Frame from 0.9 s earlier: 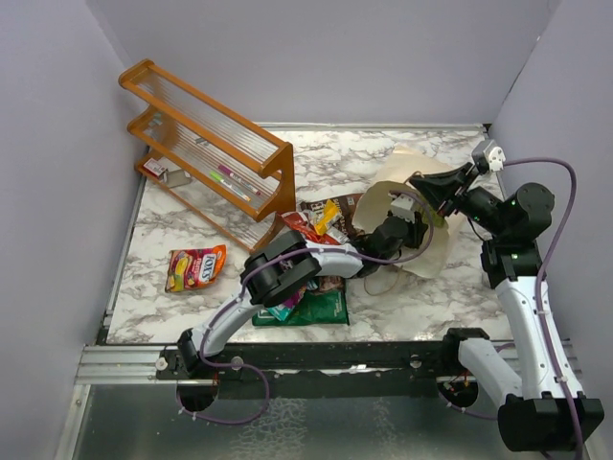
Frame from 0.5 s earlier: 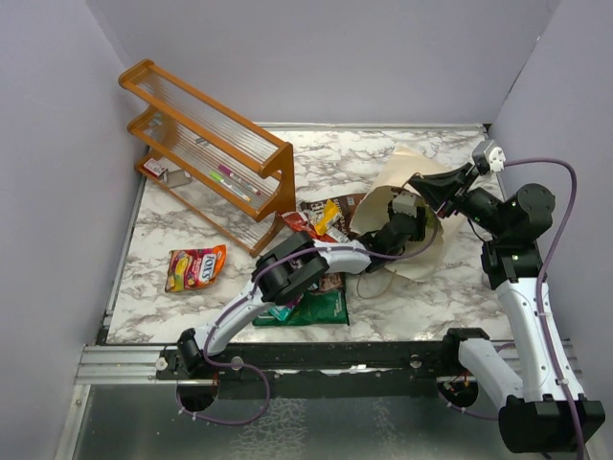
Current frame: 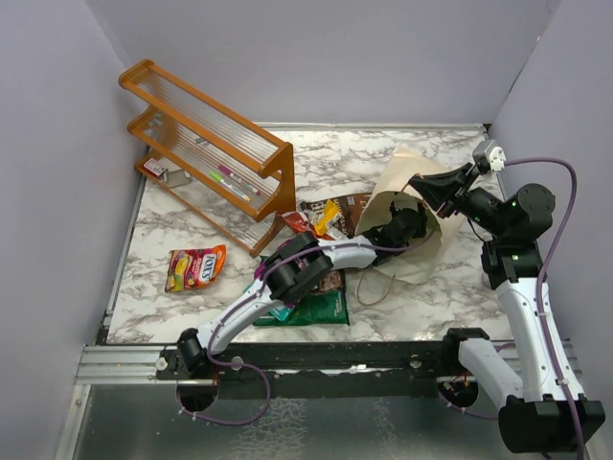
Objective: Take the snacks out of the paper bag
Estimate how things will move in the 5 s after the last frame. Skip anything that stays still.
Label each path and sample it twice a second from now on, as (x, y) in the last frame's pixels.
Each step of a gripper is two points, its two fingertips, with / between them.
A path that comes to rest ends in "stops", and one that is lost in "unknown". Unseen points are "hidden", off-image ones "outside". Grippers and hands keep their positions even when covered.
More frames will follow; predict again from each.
paper bag: (412, 215) (410, 216) (408, 222) (415, 226) (432, 223) (437, 211) (434, 201) (436, 195) (439, 189) (444, 185) (445, 187)
light green snack packet: hidden (418, 221) (414, 228) (413, 232) (385, 228) (315, 228) (279, 241) hidden hidden hidden hidden
robot's left gripper: (411, 215)/(423, 216) (411, 216)/(411, 216) (413, 218)/(414, 218) (405, 236)/(406, 236) (379, 217)/(379, 217) (303, 235)/(303, 235) (272, 241)/(273, 241) (275, 251)/(278, 252) (266, 242)/(295, 252) (265, 234)/(301, 247) (270, 230)/(306, 243)
robot's right gripper: (410, 178)/(411, 178) (411, 178)/(411, 177) (420, 169)/(421, 168) (430, 164)/(430, 164) (446, 157)/(447, 157) (453, 145)/(454, 145) (436, 109)/(436, 110) (466, 107)/(467, 108) (480, 116)/(481, 116) (517, 114)/(518, 114) (513, 132)/(514, 133)

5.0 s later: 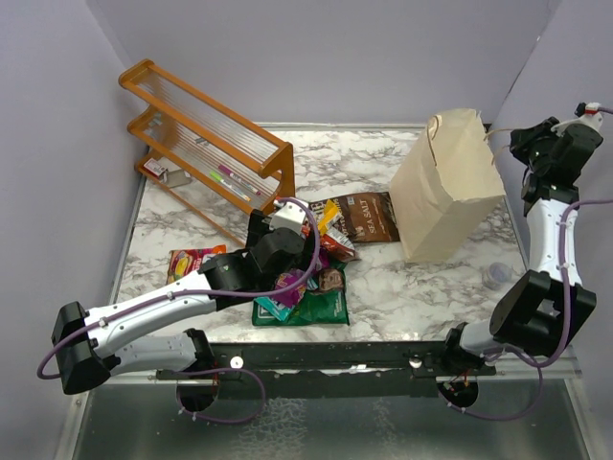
paper bag: (445, 187) (445, 187) (453, 184) (450, 185) (450, 185) (451, 185) (459, 182) (473, 165) (451, 153) stops
robot's left gripper: (270, 230)/(306, 243) (269, 221)/(307, 233) (271, 203)/(309, 214) (268, 188)/(307, 199) (269, 188)/(308, 200) (270, 189)/(309, 200) (269, 188)/(308, 200) (261, 189)/(301, 201) (257, 180)/(298, 192) (222, 126)/(273, 134) (126, 135)/(179, 139)
robot's right gripper: (513, 131)/(515, 132) (506, 126)/(533, 141) (518, 120)/(553, 137) (468, 110)/(504, 113) (413, 138)/(443, 136) (428, 147)/(451, 148) (456, 144)/(457, 144) (450, 117)/(450, 117) (422, 135)/(437, 129) (443, 119)/(490, 112) (474, 160)/(526, 134)

